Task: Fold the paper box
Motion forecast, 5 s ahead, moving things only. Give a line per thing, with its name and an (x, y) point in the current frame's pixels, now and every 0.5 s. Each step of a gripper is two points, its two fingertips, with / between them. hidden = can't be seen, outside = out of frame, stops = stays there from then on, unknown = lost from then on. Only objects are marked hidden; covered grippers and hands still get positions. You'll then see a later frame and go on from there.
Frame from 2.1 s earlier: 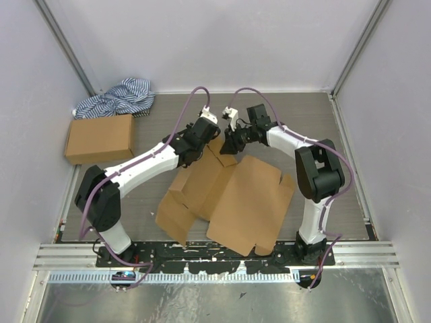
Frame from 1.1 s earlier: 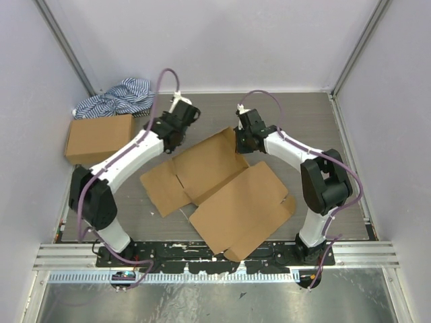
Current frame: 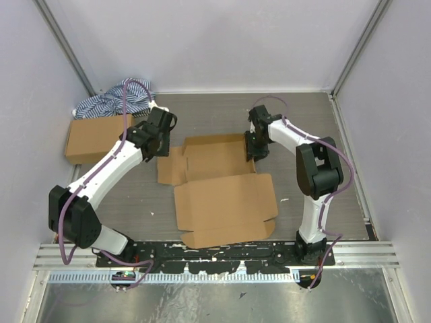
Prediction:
robot's left gripper: (154, 150)/(163, 151) (148, 156)/(158, 156) (147, 160)/(156, 159) (147, 163)/(157, 160) (152, 169)/(161, 164) (150, 170)/(160, 166) (149, 170)/(158, 166) (148, 172)/(158, 168) (148, 171)/(158, 167) (147, 169)/(157, 165) (142, 168)/(154, 163)
robot's right gripper: (248, 160)/(255, 160) (244, 141)/(255, 141) (252, 112)/(252, 112) (249, 126)/(266, 131) (246, 142)/(259, 143) (248, 149)/(251, 149) (250, 149)/(251, 149) (250, 153)/(253, 153) (251, 158)/(257, 158) (252, 163)/(254, 163) (257, 158)/(258, 158)

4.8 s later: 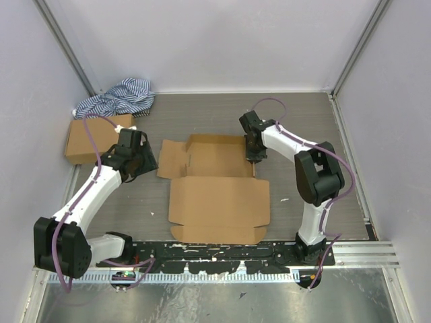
open brown cardboard box with flaps: (217, 188) (225, 170) (223, 175) (223, 177) (224, 185) (220, 189) (215, 182) (215, 183) (217, 185) (221, 195) (222, 201)
robot's left gripper: (144, 170)/(156, 165) (143, 156)/(155, 149) (154, 148)/(161, 139) (159, 142)/(161, 140) (157, 145)/(158, 144) (151, 155)/(160, 147) (149, 154)/(157, 146) (154, 148)/(156, 145) (156, 149)/(156, 149) (168, 155)/(168, 155) (175, 167)/(180, 164)
robot's right gripper: (254, 162)/(254, 163) (266, 145)/(267, 145) (261, 146)/(261, 146) (261, 147)/(262, 147) (262, 156)/(263, 156) (256, 160)/(256, 160) (250, 150)/(251, 150) (250, 150)/(251, 150) (255, 154)/(256, 154) (254, 163)/(254, 163) (251, 168)/(252, 168)

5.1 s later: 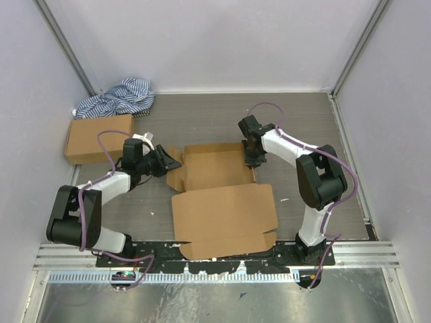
open brown cardboard box with flaps: (222, 201) (223, 201) (224, 200) (223, 200) (222, 199) (220, 183) (220, 167) (217, 166) (217, 168) (220, 173) (221, 178)
robot's left gripper: (176, 168)/(181, 164) (175, 161)/(181, 156) (180, 163)/(183, 159) (173, 168)/(178, 164) (170, 172)/(176, 169) (145, 162)/(153, 157) (146, 153)/(151, 146) (160, 134)/(158, 129) (162, 125)/(159, 121) (168, 128)/(164, 124) (176, 136)/(174, 132)
robot's right gripper: (251, 168)/(252, 168) (251, 168)/(252, 168) (253, 167)/(253, 167) (253, 167)/(253, 167) (252, 167)/(253, 167) (256, 158)/(256, 158) (254, 146)/(255, 146) (252, 142)/(252, 142) (251, 144)/(251, 145) (251, 149)/(252, 149) (252, 151)/(253, 151)

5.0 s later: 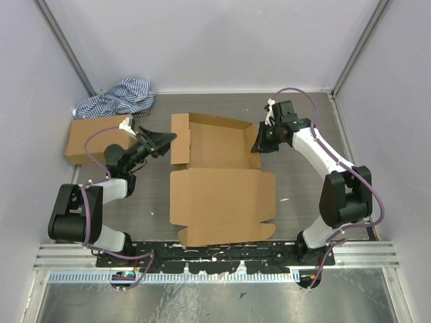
open brown cardboard box with flaps: (221, 179) (222, 186) (224, 193) (225, 198) (224, 199) (223, 201) (220, 199) (216, 197) stops
robot's left gripper: (177, 138)/(176, 134) (180, 152)/(183, 148) (181, 158)/(184, 154) (184, 168)/(188, 165) (186, 166)/(193, 164) (180, 176)/(188, 176) (181, 179)/(187, 179) (182, 175)/(182, 175) (173, 173)/(182, 175) (162, 157)/(174, 157) (138, 166)/(155, 166)
robot's right gripper: (252, 151)/(253, 152) (252, 159)/(252, 159) (253, 160)/(253, 160) (253, 165)/(253, 165) (252, 165)/(253, 165) (251, 166)/(251, 166) (250, 166)/(251, 166) (249, 166)/(249, 166) (248, 167)/(250, 167) (246, 158)/(252, 158) (245, 143)/(249, 143)

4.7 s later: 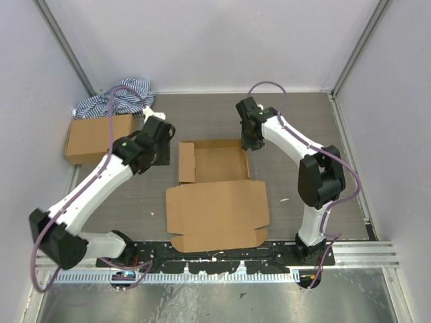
open brown cardboard box with flaps: (217, 196) (217, 196) (217, 196) (216, 196) (213, 196) (211, 196) (211, 196) (211, 196) (211, 196) (211, 196) (203, 190)
robot's left gripper: (153, 157)/(165, 157) (150, 164)/(169, 163) (175, 160)/(189, 159) (179, 163)/(190, 162) (175, 164)/(184, 164) (178, 162)/(178, 162) (174, 163)/(180, 164) (166, 147)/(176, 148) (138, 162)/(149, 162) (131, 166)/(144, 166) (130, 167)/(143, 167)
robot's right gripper: (247, 149)/(252, 149) (246, 147)/(250, 147) (250, 158)/(254, 158) (248, 158)/(252, 158) (248, 157)/(251, 157) (248, 159)/(252, 159) (248, 159)/(252, 159) (240, 143)/(246, 143) (201, 134)/(207, 128) (193, 146)/(197, 138) (197, 142)/(198, 140)

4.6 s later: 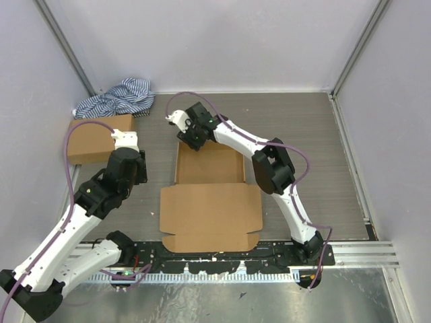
open brown cardboard box with flaps: (211, 196) (199, 188) (188, 180) (170, 179) (180, 178) (181, 178) (188, 166) (218, 159) (221, 157) (218, 157) (212, 157)
robot's left gripper: (131, 167)/(143, 167) (130, 167)/(143, 167) (131, 167)/(143, 167) (131, 167)/(144, 167) (131, 167)/(144, 167) (130, 167)/(143, 167) (129, 168)/(143, 168) (149, 170)/(164, 168) (162, 156)/(172, 151) (153, 140)/(162, 135) (135, 156)/(145, 151)
robot's right gripper: (192, 147)/(196, 139) (204, 138)/(204, 138) (280, 147)/(281, 147) (212, 172)/(221, 172) (219, 165)/(233, 159) (210, 156)/(220, 148) (225, 158)/(226, 158) (255, 174)/(256, 174) (256, 174)/(257, 174) (254, 173)/(255, 173) (249, 171)/(250, 171)

